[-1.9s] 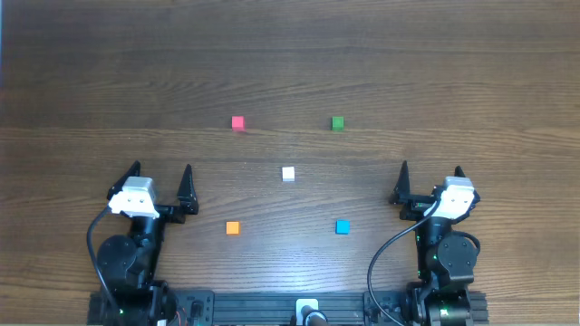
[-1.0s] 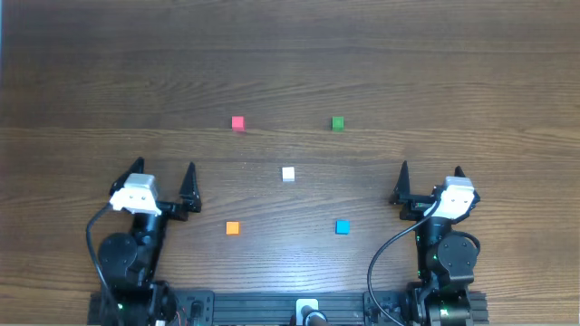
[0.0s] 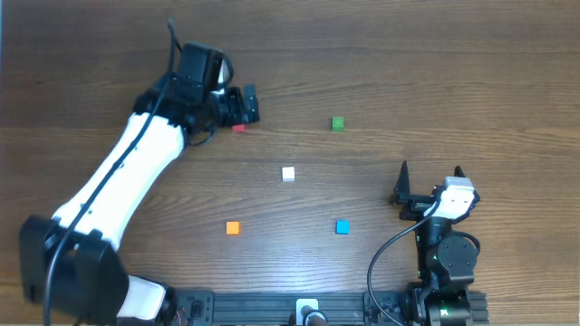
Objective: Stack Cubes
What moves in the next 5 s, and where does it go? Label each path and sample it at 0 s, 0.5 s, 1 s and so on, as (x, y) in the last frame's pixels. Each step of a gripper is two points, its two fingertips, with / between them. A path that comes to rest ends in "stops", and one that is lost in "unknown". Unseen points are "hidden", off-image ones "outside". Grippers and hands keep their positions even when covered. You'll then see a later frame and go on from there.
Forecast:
robot's left gripper: (215, 111)/(256, 103) (218, 138)/(255, 130) (222, 121)/(261, 117) (217, 122)/(254, 124) (221, 123)/(254, 126) (228, 124)/(251, 125) (233, 126)/(245, 126) (234, 131)/(243, 131) (269, 148)/(280, 147) (293, 170)/(303, 169) (283, 172)/(293, 171)

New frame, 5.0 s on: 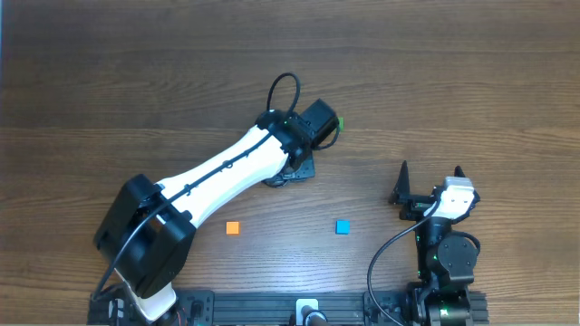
robot's left gripper: (283, 172)/(293, 171) (284, 172)/(293, 171) (286, 171)/(295, 170) (283, 171)/(292, 169) (284, 172)/(293, 171) (284, 172)/(293, 171) (283, 172)/(295, 171) (271, 172)/(311, 168) (236, 183)/(285, 178) (217, 231)/(260, 223) (219, 237)/(255, 231)

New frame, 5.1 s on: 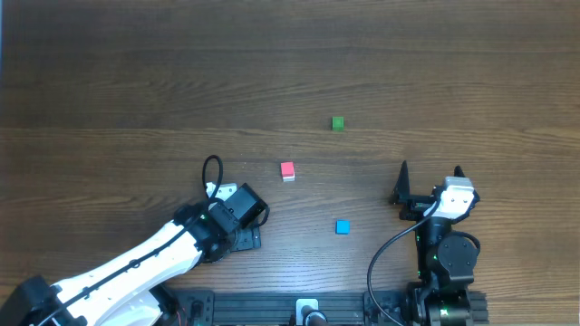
robot's left gripper: (219, 237)/(253, 232) (221, 235)/(246, 232) (220, 229)/(242, 226) (226, 227)/(243, 226) (231, 227)/(240, 227) (244, 199)/(255, 198) (274, 168)/(284, 167) (281, 164)/(291, 163) stops

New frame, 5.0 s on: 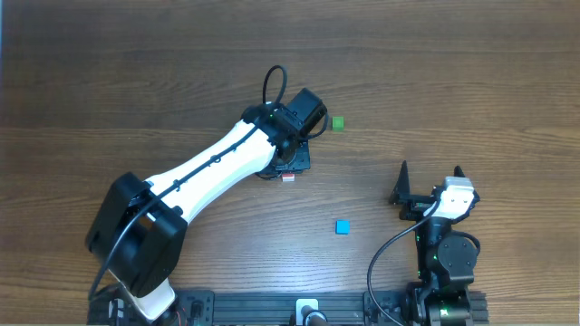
robot's left gripper: (283, 165)/(293, 164) (279, 167)/(299, 165) (259, 153)/(302, 146) (158, 101)/(207, 82) (96, 122)/(147, 108) (144, 156)/(188, 159) (148, 163)/(196, 171) (139, 162)/(189, 169) stops
robot's right gripper: (406, 164)/(455, 169) (406, 164)/(455, 169) (406, 164)/(455, 168) (406, 164)/(455, 168) (406, 164)/(455, 168) (406, 164)/(455, 169) (406, 164)/(455, 169) (406, 164)/(455, 169) (406, 164)/(455, 169) (408, 161)/(458, 166) (399, 138)/(449, 139)

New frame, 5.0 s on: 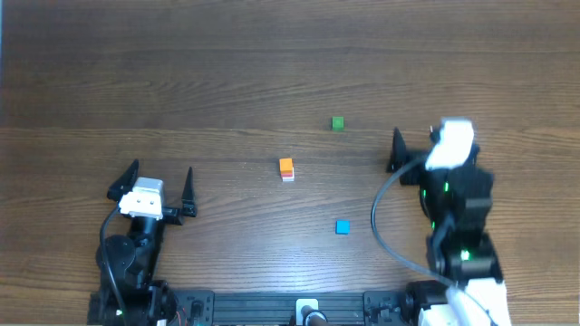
robot's right gripper: (399, 138)/(449, 139) (329, 96)/(374, 89) (313, 111)/(353, 114) (314, 122)/(352, 126) (317, 120)/(354, 121) (326, 124)/(346, 123) (331, 123)/(341, 123) (333, 127)/(340, 127) (292, 142)/(300, 141) (278, 161)/(287, 160) (283, 156)/(291, 156)

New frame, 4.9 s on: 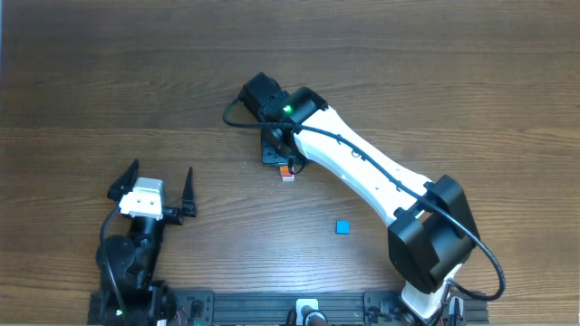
robot's right gripper: (283, 156)/(291, 155) (284, 159)/(292, 158) (281, 159)/(290, 158) (278, 160)/(292, 159) (264, 162)/(307, 159) (288, 160)/(337, 157) (324, 220)/(368, 219) (321, 223)/(363, 224) (327, 225)/(356, 226) (333, 226)/(349, 227) (336, 226)/(347, 227)

